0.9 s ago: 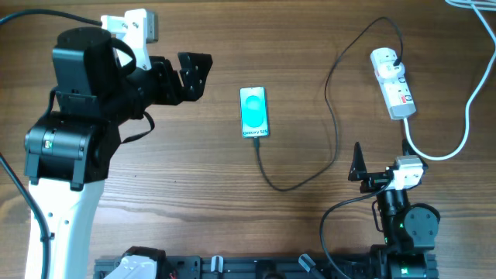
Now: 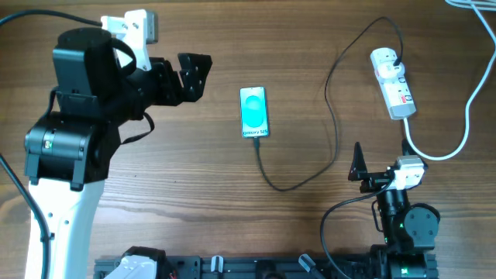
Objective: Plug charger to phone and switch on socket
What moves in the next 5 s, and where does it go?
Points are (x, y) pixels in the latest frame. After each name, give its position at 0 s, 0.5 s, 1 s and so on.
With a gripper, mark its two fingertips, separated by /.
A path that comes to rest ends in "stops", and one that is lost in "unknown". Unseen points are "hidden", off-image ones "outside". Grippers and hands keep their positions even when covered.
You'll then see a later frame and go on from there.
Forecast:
robot's left gripper: (165, 62)/(208, 61) (140, 113)/(183, 108) (122, 162)/(164, 157) (129, 149)/(170, 148) (125, 149)/(164, 144) (120, 151)/(162, 147) (119, 151)/(161, 147) stops

